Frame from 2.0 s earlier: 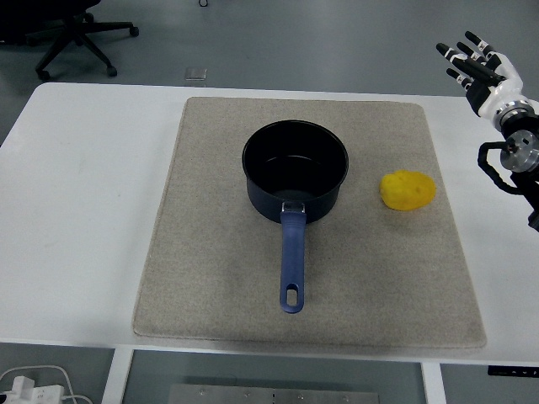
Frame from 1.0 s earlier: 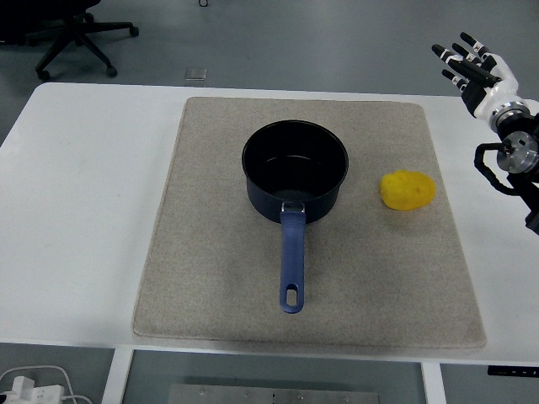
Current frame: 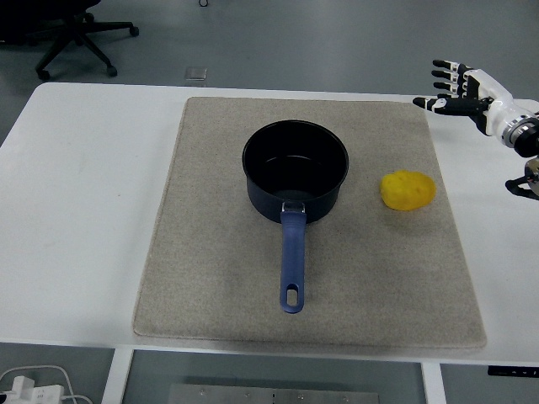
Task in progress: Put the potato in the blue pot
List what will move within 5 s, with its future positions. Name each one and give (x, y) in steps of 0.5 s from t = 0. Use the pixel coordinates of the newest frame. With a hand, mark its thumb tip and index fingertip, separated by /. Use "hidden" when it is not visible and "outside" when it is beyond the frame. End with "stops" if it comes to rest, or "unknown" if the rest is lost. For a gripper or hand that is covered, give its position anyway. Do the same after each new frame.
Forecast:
yellow potato: (408, 190) (408, 190) (408, 190) (408, 190) (408, 190) (408, 190) (408, 190) (408, 190) (409, 189) (410, 167) (398, 116)
black and white robot hand: (414, 101)/(434, 62) (426, 136)/(431, 89) (437, 168)/(428, 111) (418, 183)/(405, 122) (389, 194)/(377, 134) (390, 205)/(375, 148) (401, 210)/(384, 156) (406, 210)/(388, 162) (408, 207)/(392, 167) (408, 185)/(394, 146) (396, 133)/(384, 91)

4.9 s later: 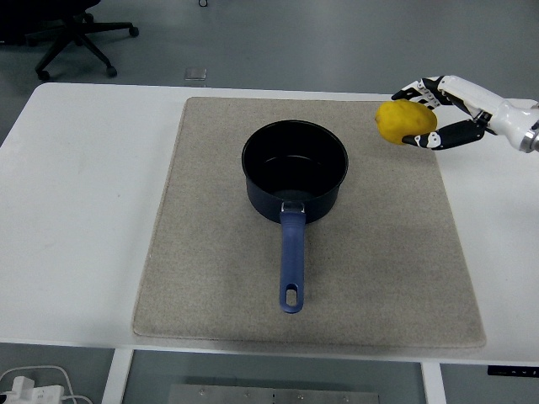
yellow potato: (406, 122) (370, 93) (306, 109) (293, 127) (289, 138) (305, 159) (309, 184) (311, 189) stops
black and white robot hand: (403, 140)/(392, 98) (369, 111)/(353, 68) (306, 126)/(287, 85) (293, 143)/(273, 105) (290, 153)/(270, 118) (297, 158)/(273, 111) (307, 158)/(280, 101) (359, 115)/(335, 51) (385, 89)/(383, 29) (413, 59)/(430, 15) (408, 69)/(431, 31)

